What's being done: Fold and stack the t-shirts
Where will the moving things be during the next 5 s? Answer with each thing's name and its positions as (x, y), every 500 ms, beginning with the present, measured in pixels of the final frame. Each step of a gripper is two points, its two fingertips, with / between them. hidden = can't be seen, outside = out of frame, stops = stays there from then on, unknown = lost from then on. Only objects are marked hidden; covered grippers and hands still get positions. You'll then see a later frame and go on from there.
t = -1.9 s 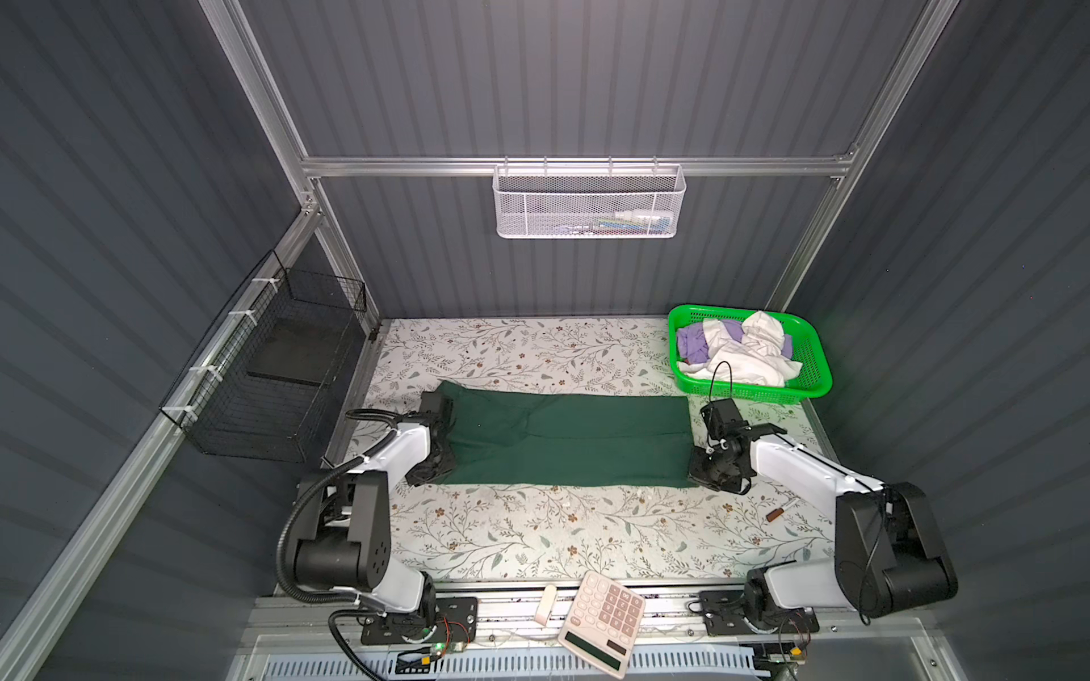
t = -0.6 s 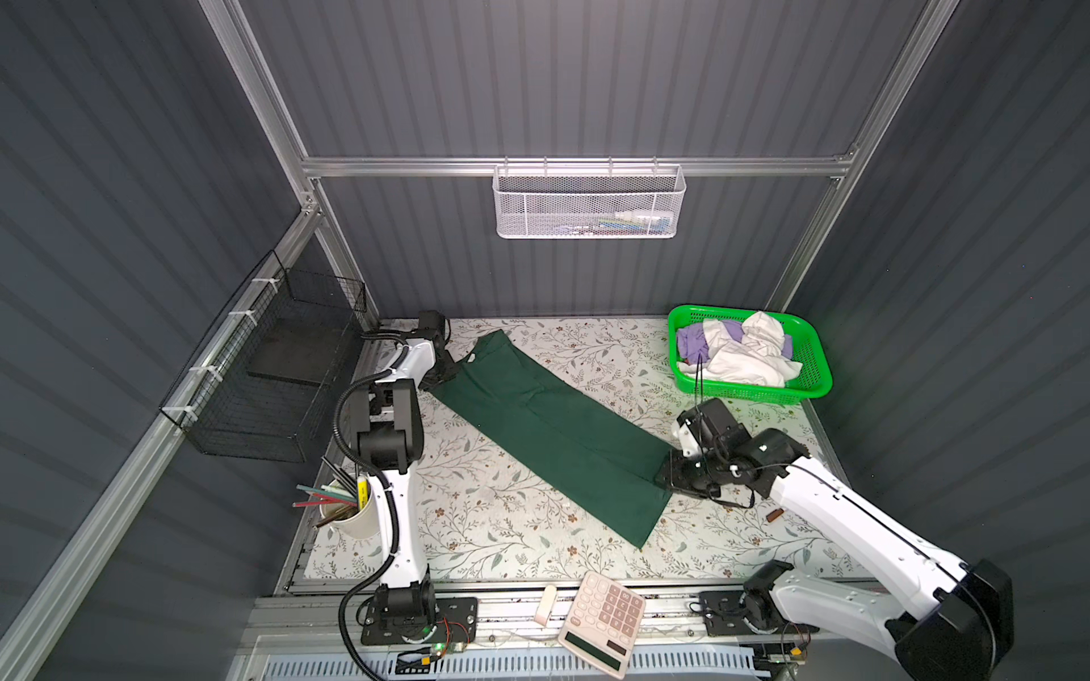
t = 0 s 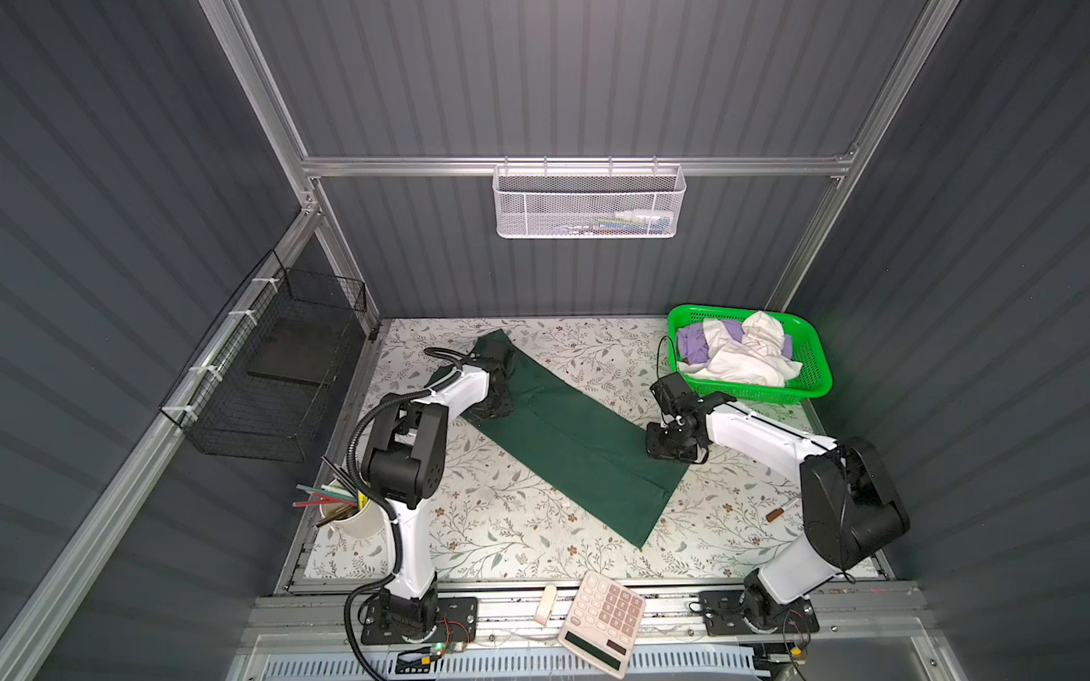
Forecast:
dark green t-shirt: (571, 436) (571, 436) (557, 434) (565, 426) (567, 426) (567, 426) (567, 426) (567, 426) (564, 430) (565, 417) (565, 405)
robot's left gripper: (483, 415)/(498, 412) (486, 404)/(500, 401) (509, 371)/(523, 370) (532, 356)/(545, 355) (507, 410)/(523, 406) (503, 527)/(519, 518) (515, 539)/(532, 531) (527, 530)/(528, 529) (520, 528)/(520, 528) (520, 507)/(520, 507) (516, 454)/(516, 454)
robot's right gripper: (647, 453)/(662, 456) (638, 476)/(650, 479) (601, 524)/(613, 525) (573, 528)/(586, 529) (634, 487)/(657, 494) (635, 506)/(654, 513) (629, 507)/(638, 511) (632, 511)/(633, 512) (624, 514)/(626, 514) (637, 522)/(638, 522) (623, 443)/(625, 444)

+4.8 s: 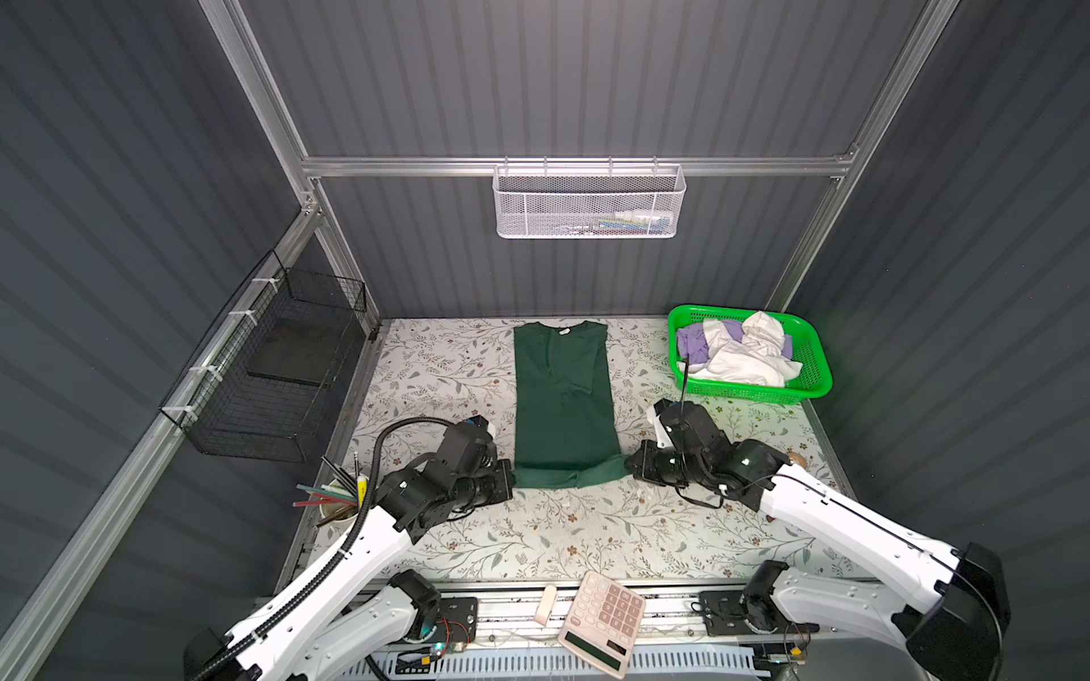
dark green t-shirt: (565, 407) (565, 402) (565, 398) (565, 395) (565, 395) (565, 395) (565, 395) (569, 401) (579, 417) stops
robot's left gripper: (513, 481)/(513, 481) (524, 419)/(525, 419) (511, 403)/(511, 403) (520, 395)/(520, 395) (514, 396)/(528, 393) (535, 419)/(548, 417) (535, 423)/(549, 420) (514, 446)/(529, 442) (499, 478)/(516, 472) (510, 492)/(527, 487) (510, 498)/(527, 492)
robot's right gripper: (625, 465)/(627, 465) (624, 427)/(625, 427) (614, 398)/(615, 398) (607, 401)/(609, 402) (608, 405)/(627, 410) (596, 432)/(612, 437) (596, 441)/(612, 446) (604, 452)/(620, 457) (622, 480)/(639, 486) (638, 488)/(659, 497) (641, 502)/(663, 515)

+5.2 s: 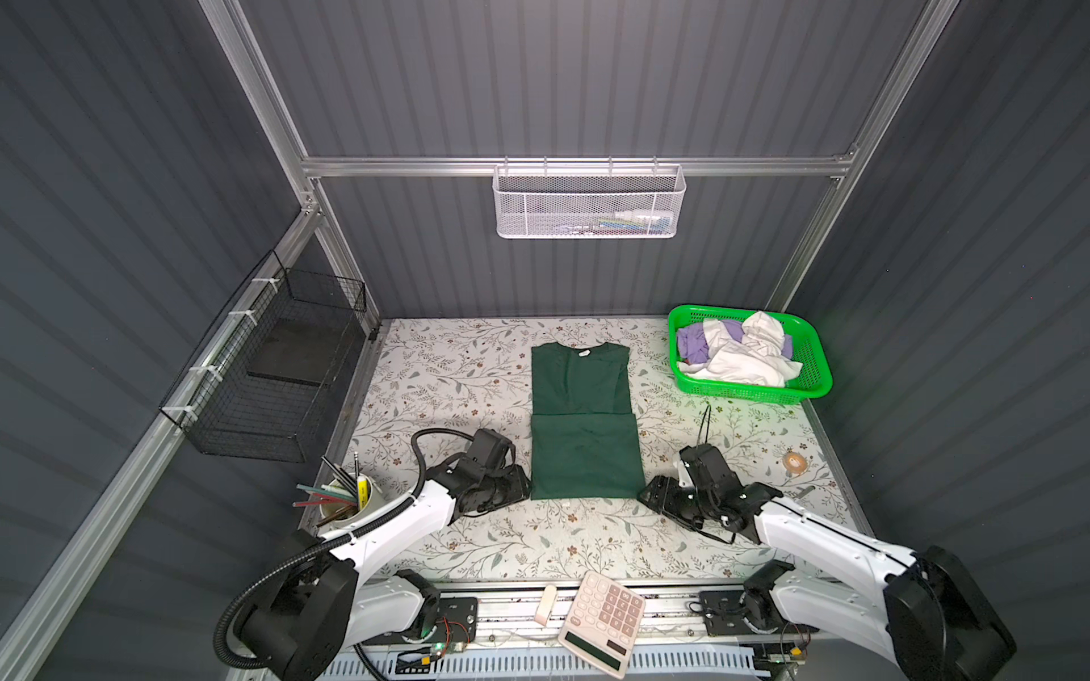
dark green t-shirt: (584, 424) (584, 424) (584, 424) (584, 424) (584, 424) (584, 424) (584, 424) (580, 432) (577, 443) stops
robot's left gripper: (513, 494)/(531, 487) (513, 498)/(531, 491) (514, 500)/(532, 494) (516, 501)/(534, 495) (529, 496)/(544, 491) (534, 496)/(544, 493) (540, 496)/(540, 496) (531, 504)/(531, 504) (525, 511)/(525, 511) (516, 519)/(516, 519) (514, 498)/(514, 498)
robot's right gripper: (638, 498)/(662, 511) (633, 485)/(658, 500) (636, 483)/(660, 499) (635, 484)/(657, 498) (630, 486)/(647, 496) (629, 488)/(644, 497) (632, 494)/(635, 496) (628, 503)/(630, 504) (630, 509)/(632, 510) (626, 511)/(630, 512) (629, 493)/(633, 495)

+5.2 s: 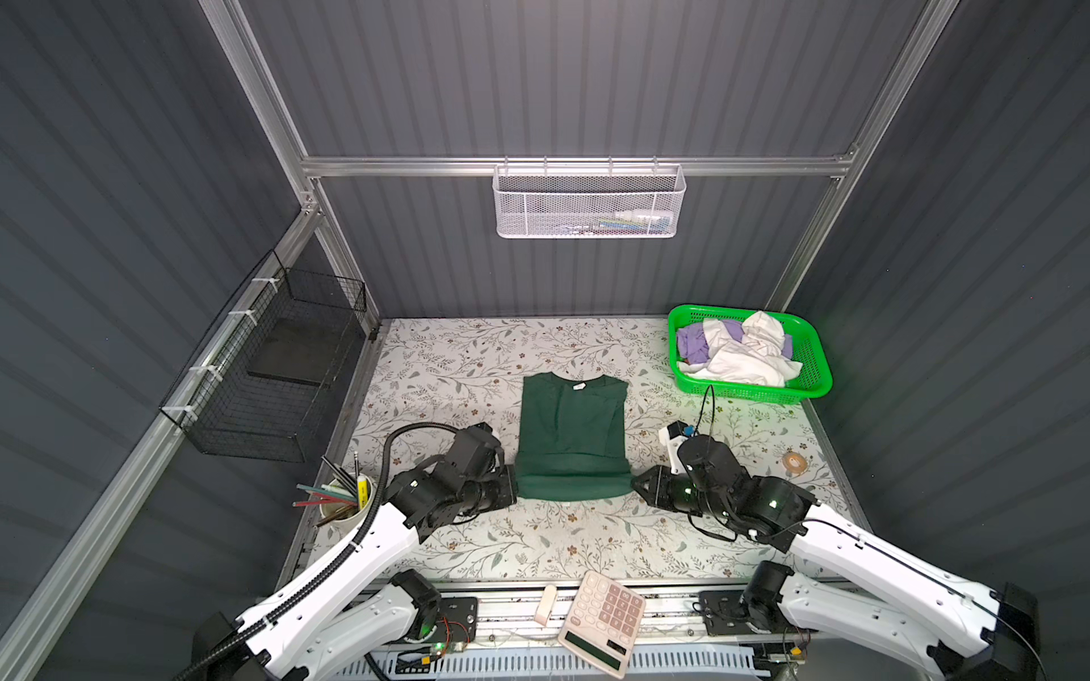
robot's left gripper: (515, 488)/(515, 488) (526, 454)/(526, 454) (515, 475)/(515, 475) (516, 475)/(516, 475) (515, 475)/(515, 475) (514, 475)/(514, 475) (514, 476)/(514, 476) (514, 476)/(514, 476) (514, 477)/(514, 477) (512, 479)/(512, 479) (500, 502)/(500, 502)
robot's right gripper: (631, 483)/(636, 485) (633, 460)/(641, 463) (599, 510)/(618, 499) (567, 530)/(591, 502) (578, 533)/(602, 509) (598, 562)/(619, 537) (593, 550)/(613, 529) (595, 546)/(603, 536) (590, 554)/(603, 536) (598, 532)/(600, 530) (602, 541)/(604, 539)

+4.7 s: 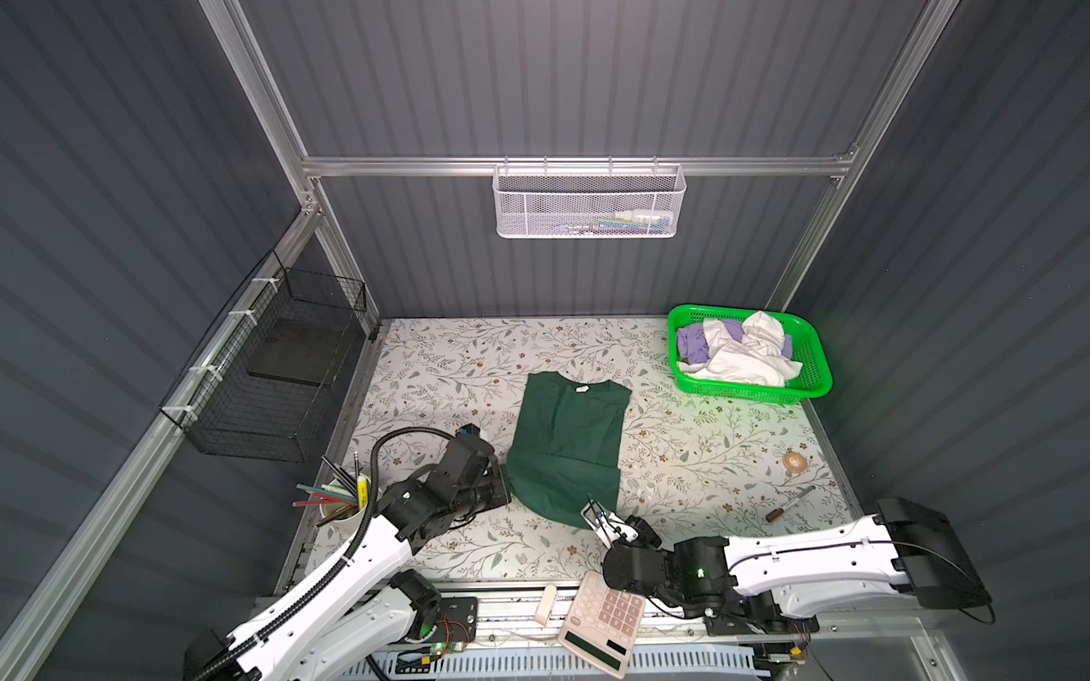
dark green t-shirt: (567, 451) (568, 451) (570, 449) (574, 440) (574, 433) (571, 428) (569, 422) stops
robot's left gripper: (508, 484)/(508, 484) (497, 508)/(497, 508) (507, 473)/(507, 473) (521, 426)/(521, 426) (530, 398)/(530, 398) (534, 375)/(534, 375) (542, 366)/(542, 366) (543, 364)/(548, 363) (541, 362)/(555, 360) (558, 363)/(568, 361) (542, 369)/(552, 366)
robot's right gripper: (601, 531)/(603, 529) (603, 549)/(604, 547) (613, 511)/(615, 510) (621, 469)/(623, 468) (624, 441)/(626, 440) (623, 415)/(625, 414) (615, 418)/(617, 417) (619, 403)/(622, 402) (614, 392)/(634, 387) (593, 403)/(610, 403) (619, 404)/(635, 406)

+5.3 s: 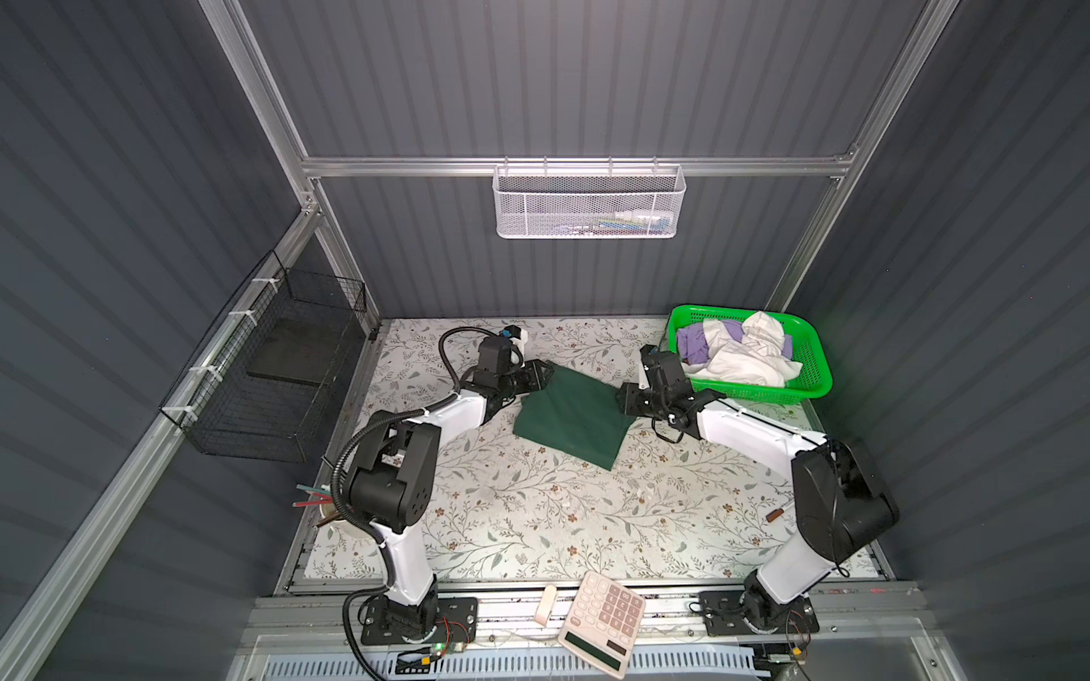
dark green t-shirt: (576, 415) (578, 415) (576, 418) (574, 419) (571, 419) (574, 418) (581, 416) (586, 418) (587, 414) (570, 398) (547, 388)
robot's left gripper: (544, 372)/(555, 370) (542, 419)/(552, 417) (536, 449)/(547, 446) (520, 405)/(539, 401) (517, 409)/(539, 406) (521, 413)/(542, 411) (528, 408)/(547, 404) (549, 416)/(559, 413) (554, 411)/(555, 410) (538, 384)/(540, 385) (512, 357)/(514, 357)
robot's right gripper: (614, 397)/(632, 398) (593, 449)/(607, 452) (633, 479)/(649, 484) (618, 440)/(639, 444) (583, 422)/(603, 428) (593, 430)/(612, 435) (608, 418)/(628, 418) (608, 421)/(628, 421) (616, 429)/(645, 432) (622, 480)/(652, 482) (620, 476)/(651, 476)

